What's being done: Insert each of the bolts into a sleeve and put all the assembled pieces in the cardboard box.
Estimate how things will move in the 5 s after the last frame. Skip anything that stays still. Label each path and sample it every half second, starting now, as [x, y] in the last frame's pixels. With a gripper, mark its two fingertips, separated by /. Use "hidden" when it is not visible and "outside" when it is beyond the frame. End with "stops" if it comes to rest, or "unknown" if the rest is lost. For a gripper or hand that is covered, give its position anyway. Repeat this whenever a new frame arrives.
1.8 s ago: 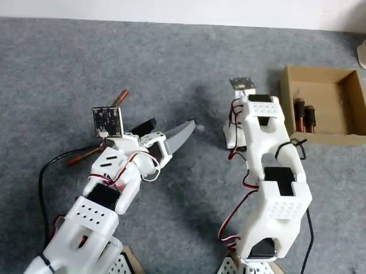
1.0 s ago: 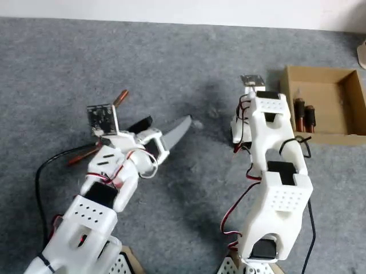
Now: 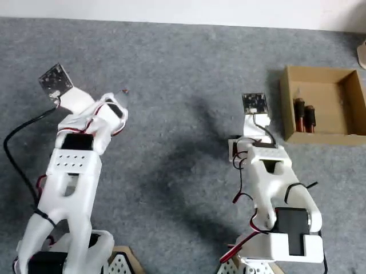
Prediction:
copper bolt: hidden hidden [86, 155] hidden hidden hidden [86, 155] [86, 156] [99, 141] [112, 126] hidden
left gripper: [98, 111]/[125, 92] [71, 134]/[98, 128] [67, 146]/[87, 159] [74, 145]/[92, 161] [78, 145]/[96, 161] [81, 145]/[97, 158] [83, 145]/[99, 155] [85, 148]/[97, 157] [99, 134]/[106, 141] [113, 115]/[120, 120] [115, 106]/[123, 109]

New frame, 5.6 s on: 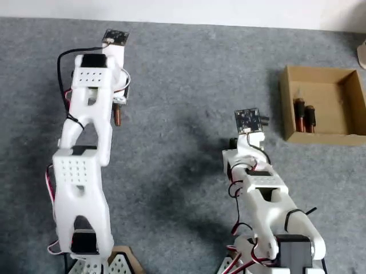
copper bolt: [117, 106] [117, 106] [115, 106] [115, 106] [115, 106] [113, 107] [113, 112] [117, 116] hidden [157, 106] [178, 111]
black sleeve: [235, 144] [235, 144] [231, 143] [232, 139] [234, 133] [234, 129] [231, 124] [221, 131] [215, 134] [214, 134] [208, 137]
left gripper: [113, 96]/[121, 98] [112, 97]/[121, 98] [111, 98]/[120, 98] [111, 98]/[120, 98] [111, 98]/[120, 98] [109, 98]/[118, 98] [110, 102]/[119, 103] [118, 105]/[126, 106] [133, 102]/[141, 103] [152, 98]/[160, 100] [173, 103]/[181, 104]
right gripper: [230, 146]/[240, 144] [230, 146]/[240, 144] [227, 145]/[237, 144] [227, 140]/[238, 138] [228, 133]/[239, 132] [228, 129]/[240, 128] [225, 124]/[237, 123] [216, 132]/[227, 130] [209, 135]/[221, 132] [208, 135]/[220, 133] [202, 139]/[214, 136]

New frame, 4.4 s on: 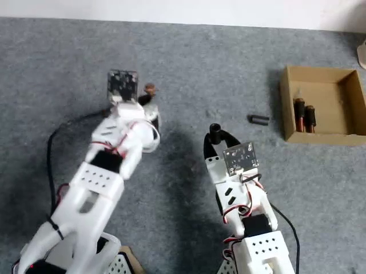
copper bolt: [153, 105] [174, 110] [187, 114] [189, 116] [192, 116] [192, 117] [191, 120] [191, 119] [189, 117] stops
black sleeve: [215, 134] [209, 137] [206, 139] [203, 140] [200, 142] [198, 144] [198, 144] [197, 144] [195, 143] stops
left gripper: [148, 96]/[156, 99] [169, 102]/[177, 103] [182, 107]/[190, 107] [184, 109]/[192, 108] [188, 108]/[195, 108] [187, 109]/[195, 109] [186, 112]/[193, 112] [186, 111]/[194, 111] [184, 110]/[192, 110] [182, 108]/[190, 108] [183, 110]/[191, 110]
right gripper: [209, 135]/[221, 132] [204, 138]/[215, 135] [200, 141]/[211, 137] [197, 142]/[209, 138] [194, 144]/[205, 140] [192, 146]/[204, 142] [192, 146]/[204, 142] [192, 145]/[203, 141] [190, 145]/[201, 141] stops

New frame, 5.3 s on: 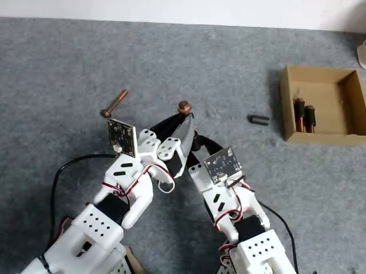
copper bolt: [189, 120] [195, 134] [206, 134] [218, 134] [236, 134] [254, 135] hidden hidden hidden hidden hidden
black sleeve: [195, 141] [197, 140] [207, 137] [218, 134] [236, 134] [254, 135] [282, 120] [312, 102] [324, 97] hidden hidden
left gripper: [184, 114]/[192, 114] [191, 127]/[198, 128] [181, 124]/[209, 129] [172, 122]/[218, 130] [172, 124]/[217, 131] [171, 126]/[216, 132] [169, 125]/[214, 130] stops
right gripper: [189, 143]/[201, 139] [192, 142]/[202, 138] [201, 138]/[213, 134] [212, 135]/[225, 132] [230, 135]/[242, 133] [248, 135]/[260, 134] [277, 120]/[289, 121] [310, 101]/[321, 103] [322, 98]/[333, 100] [329, 111]/[340, 114] [322, 112]/[340, 114]

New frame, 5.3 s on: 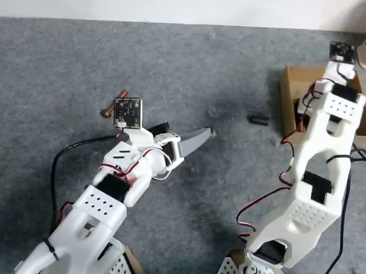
left gripper: [168, 124]/[212, 128] [155, 118]/[199, 118] [143, 111]/[185, 107] [133, 105]/[174, 98] [129, 102]/[170, 92] [128, 101]/[169, 91] [128, 101]/[169, 91] [128, 101]/[169, 91] stops
right gripper: [317, 112]/[341, 115] [297, 123]/[316, 116] [277, 133]/[290, 116] [261, 140]/[270, 116] [260, 132]/[267, 114] [258, 130]/[264, 114] [257, 127]/[261, 115] [260, 122]/[263, 113] [263, 118]/[268, 110] [267, 114]/[273, 107] [273, 107]/[280, 101]

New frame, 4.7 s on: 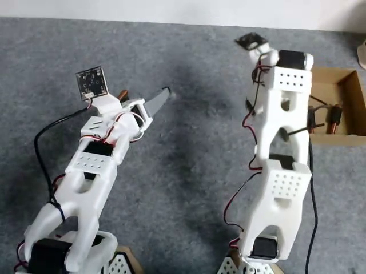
black sleeve: hidden hidden hidden hidden [240, 121] [234, 129] [230, 132] [226, 136] [222, 140] stops
left gripper: [129, 99]/[169, 88] [129, 99]/[169, 88] [129, 99]/[169, 88] [128, 97]/[169, 86] [116, 95]/[152, 80] [105, 101]/[138, 85] [98, 103]/[127, 99] [98, 103]/[122, 109] [99, 103]/[119, 117] [102, 102]/[115, 114] [105, 101]/[112, 108]
right gripper: [269, 112]/[275, 106] [275, 103]/[284, 98] [281, 94]/[292, 91] [269, 113]/[280, 111] [243, 122]/[253, 120] [230, 131]/[240, 129] [226, 134]/[236, 132] [222, 138]/[232, 135] [218, 142]/[228, 139] stops

